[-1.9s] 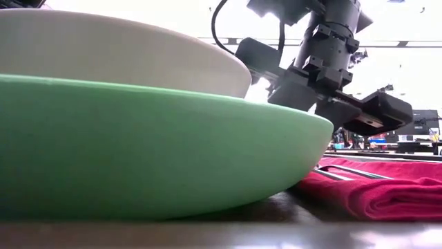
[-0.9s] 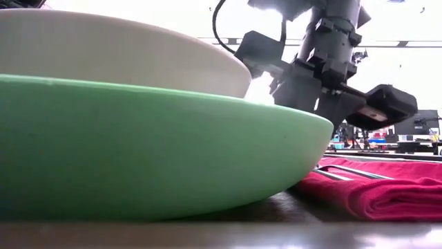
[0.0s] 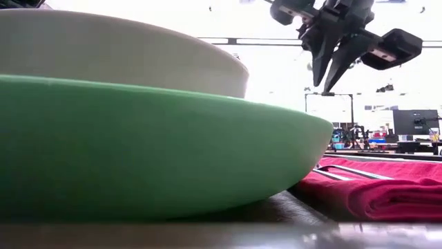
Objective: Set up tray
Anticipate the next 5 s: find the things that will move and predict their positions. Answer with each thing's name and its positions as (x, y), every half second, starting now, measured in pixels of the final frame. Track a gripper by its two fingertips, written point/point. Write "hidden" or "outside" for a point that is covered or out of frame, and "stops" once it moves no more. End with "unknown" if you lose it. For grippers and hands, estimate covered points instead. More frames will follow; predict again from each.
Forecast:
robot's left gripper: (76, 52)/(62, 48) (76, 52)/(63, 48) (76, 52)/(63, 48) (76, 52)/(63, 48) (76, 52)/(63, 49) (78, 52)/(65, 49) (81, 50)/(70, 47) (82, 49)/(71, 46) stops
robot's right gripper: (314, 87)/(319, 90) (338, 86)/(340, 86) (330, 85)/(332, 85) (352, 93)/(355, 93) (367, 96)/(368, 95) (376, 82)/(378, 82) (381, 73)/(383, 73) (417, 94)/(419, 94) (393, 108)/(397, 109) (379, 106)/(385, 107) (374, 106)/(381, 108)

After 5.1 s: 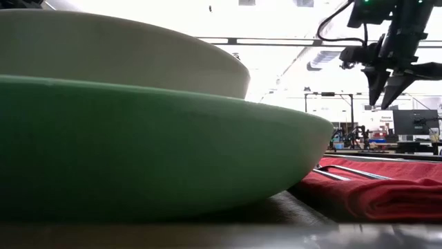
robot's right gripper: (371, 106)/(379, 108) (357, 104)/(370, 108) (354, 103)/(367, 107) (347, 103)/(360, 107) (350, 122)/(364, 125) (356, 139)/(369, 140) (358, 152)/(371, 151) (358, 154)/(370, 153) stops

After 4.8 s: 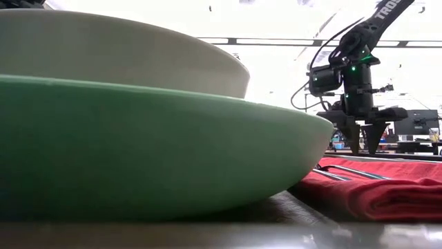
robot's right gripper: (356, 155)/(369, 154) (358, 163)/(371, 162) (359, 168)/(371, 166) (359, 168)/(371, 166) (360, 168)/(370, 166) (363, 168)/(370, 166) (368, 167)/(374, 166) (368, 168)/(376, 166) (374, 167)/(382, 166) (369, 168)/(375, 167) (372, 167)/(374, 167)

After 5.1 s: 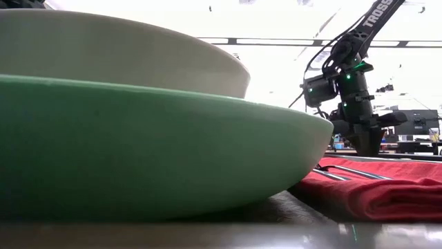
knife with cream handle: hidden hidden hidden (385, 160) (387, 158) (392, 156) (400, 156) (406, 154) (404, 147) (399, 133) (395, 129)
robot's right gripper: (371, 167)/(374, 167) (372, 167)/(374, 166) (371, 167)/(373, 166) (368, 164)/(371, 164) (370, 161)/(372, 160) (375, 161)/(377, 160) (380, 161)/(383, 160) (385, 161)/(388, 160) (386, 152)/(389, 152) (383, 139)/(387, 140) (378, 136)/(381, 137)

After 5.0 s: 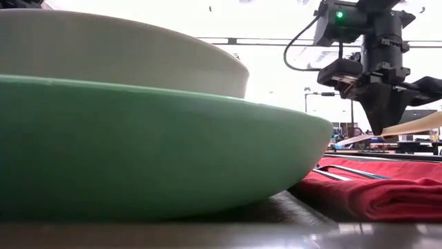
knife with cream handle: (395, 129) (393, 118) (390, 107) (387, 93) (379, 67) (379, 72) (383, 98) (386, 120) (386, 122) (386, 127) (387, 143)
robot's left gripper: (84, 47)/(72, 45) (81, 46)/(68, 43) (79, 49)/(67, 47) (78, 53)/(66, 50) stops
robot's right gripper: (378, 136)/(381, 137) (374, 132)/(377, 133) (365, 120)/(368, 121) (356, 101)/(359, 103) (340, 78)/(343, 80) (351, 88)/(355, 91) (358, 105)/(363, 108) (363, 128)/(368, 130) (365, 132)/(371, 134) (365, 136)/(371, 139) (367, 157)/(374, 160)

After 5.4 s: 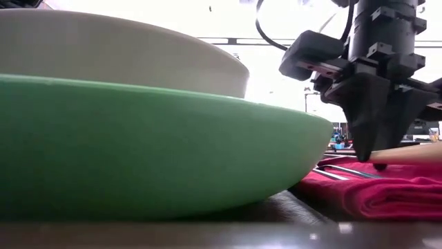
knife with cream handle: (388, 156) (388, 155) (388, 166) (388, 171) stops
robot's left gripper: (76, 51)/(63, 49) (76, 51)/(63, 49) (76, 51)/(63, 49) (76, 51)/(63, 49) (74, 50)/(59, 48) (72, 41)/(57, 38) (71, 28)/(55, 24) (68, 26)/(50, 22) (67, 25)/(49, 21) (68, 22)/(50, 18) (67, 10)/(48, 5)
robot's right gripper: (364, 161)/(370, 163) (365, 160)/(372, 162) (362, 159)/(371, 161) (360, 157)/(377, 163) (372, 153)/(390, 158) (321, 91)/(333, 99) (339, 75)/(349, 82) (330, 55)/(338, 61) (330, 39)/(336, 46) (323, 38)/(327, 44) (326, 25)/(329, 31)

